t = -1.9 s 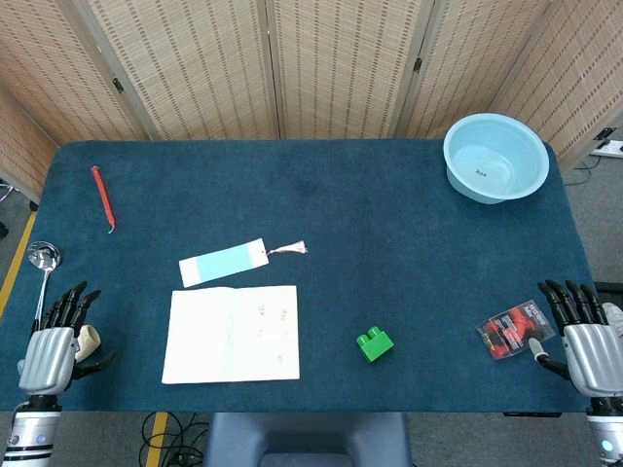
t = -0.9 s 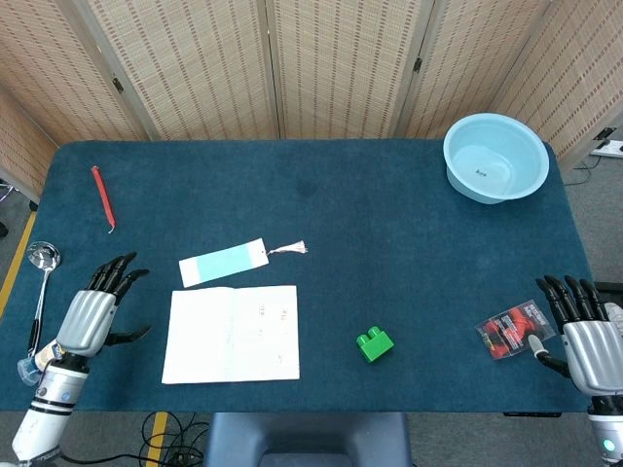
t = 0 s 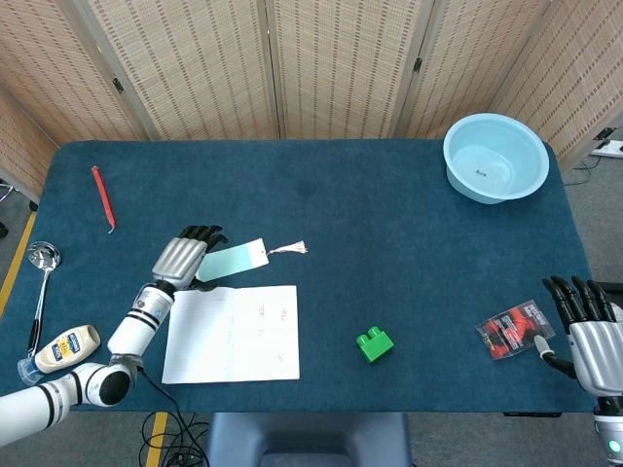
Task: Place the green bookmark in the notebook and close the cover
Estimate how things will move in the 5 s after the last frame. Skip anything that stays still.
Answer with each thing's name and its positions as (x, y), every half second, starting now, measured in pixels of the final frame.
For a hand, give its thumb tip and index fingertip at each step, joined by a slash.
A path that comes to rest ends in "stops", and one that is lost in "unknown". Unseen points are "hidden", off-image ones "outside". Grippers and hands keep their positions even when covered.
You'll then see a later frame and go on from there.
left robot hand: (216, 287)/(228, 240) (228, 285)/(236, 240) (229, 283)/(237, 238) (226, 283)/(236, 238) (210, 279)/(223, 233) stops

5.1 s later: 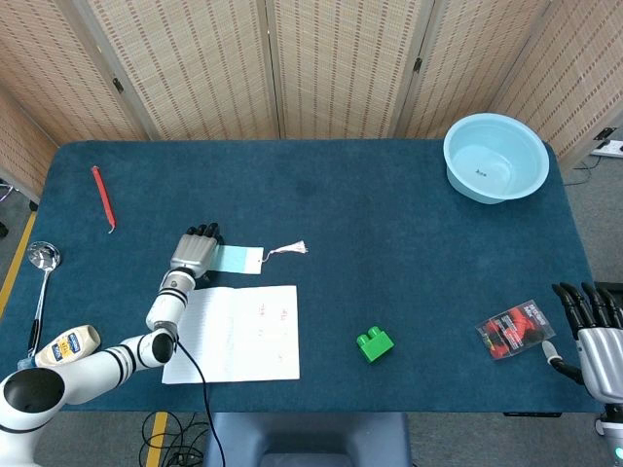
green bookmark with tassel: (224, 258) (229, 257) (243, 260) (266, 301) (274, 361) (273, 373) (263, 350) (253, 336) stops
left robot hand: (210, 279)/(225, 242) (212, 277)/(227, 239) (226, 278)/(242, 239) (248, 306)/(271, 275) (259, 355)/(285, 334) (260, 366)/(285, 351) (254, 348)/(278, 334) (245, 337)/(269, 324) (245, 337)/(269, 323) (245, 336)/(270, 317) (248, 354)/(272, 337)
right robot hand: (545, 342)/(553, 284) (542, 341)/(550, 284) (540, 341)/(548, 284) (539, 341)/(546, 284) (538, 341)/(545, 284) (537, 341)/(543, 284) (536, 341)/(542, 285) stops

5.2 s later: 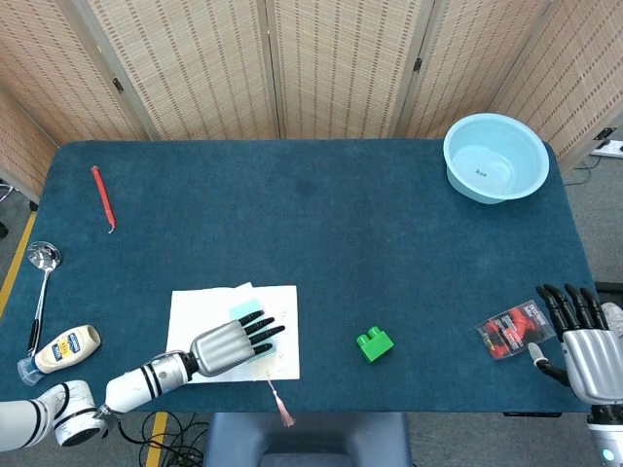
left robot hand: (249, 362)/(273, 345) (260, 371)/(283, 353) (262, 374)/(283, 359) (257, 376)/(278, 363) (251, 378)/(273, 366) (249, 371)/(271, 355) (246, 339)/(267, 318) (235, 290)/(251, 268) (228, 296)/(239, 274) (232, 301)/(246, 280) (235, 303)/(250, 282)

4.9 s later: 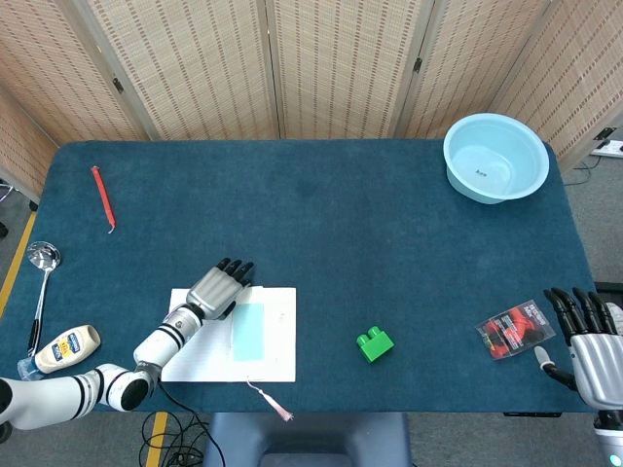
green bookmark with tassel: (248, 336) (249, 337) (249, 337) (249, 337) (249, 337) (249, 337) (249, 337) (250, 336) (255, 334) (264, 328) (266, 327)
notebook with white pages: (230, 336) (230, 336) (230, 336) (230, 336) (230, 336) (230, 336) (230, 336) (230, 335) (238, 332) (255, 323) (275, 323)
left robot hand: (236, 303)/(250, 282) (235, 303)/(250, 283) (226, 294)/(244, 271) (204, 304)/(226, 271) (181, 330)/(205, 295) (169, 356)/(197, 321) (163, 373)/(192, 337) (168, 378)/(199, 340) (184, 372)/(217, 332) (207, 358)/(239, 313) (255, 342)/(286, 300)
right robot hand: (537, 347)/(544, 291) (537, 347)/(544, 291) (539, 346)/(547, 290) (536, 344)/(542, 288) (533, 345)/(537, 288) (531, 347)/(533, 289) (528, 347)/(531, 289) (528, 346)/(530, 288) (531, 347)/(535, 289) (535, 347)/(541, 290) (541, 348)/(547, 291)

